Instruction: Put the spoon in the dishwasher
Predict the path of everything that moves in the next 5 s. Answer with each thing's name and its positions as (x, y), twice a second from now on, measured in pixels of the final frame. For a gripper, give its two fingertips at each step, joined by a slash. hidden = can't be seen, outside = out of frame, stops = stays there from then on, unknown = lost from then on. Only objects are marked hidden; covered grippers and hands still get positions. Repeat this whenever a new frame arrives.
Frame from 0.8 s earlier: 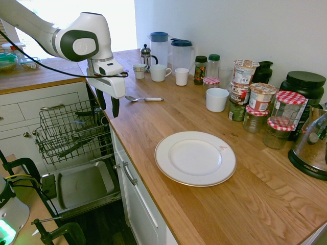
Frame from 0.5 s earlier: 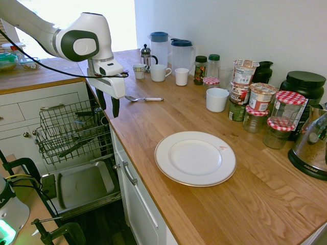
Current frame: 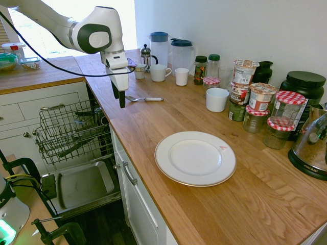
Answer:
metal spoon with white handle: (144, 99) (144, 99) (144, 99) (144, 99) (144, 99) (144, 99) (144, 98) (142, 87) (116, 88) (77, 95) (71, 108)
gripper: (124, 105)/(120, 96) (129, 95)/(130, 88) (140, 95)/(142, 89) (142, 101)/(144, 96) (141, 102)/(144, 96) (142, 101)/(144, 96) (143, 99)/(143, 97) (143, 87)/(143, 87) (114, 75)/(114, 75) (74, 95)/(74, 94) (69, 109)/(69, 109)

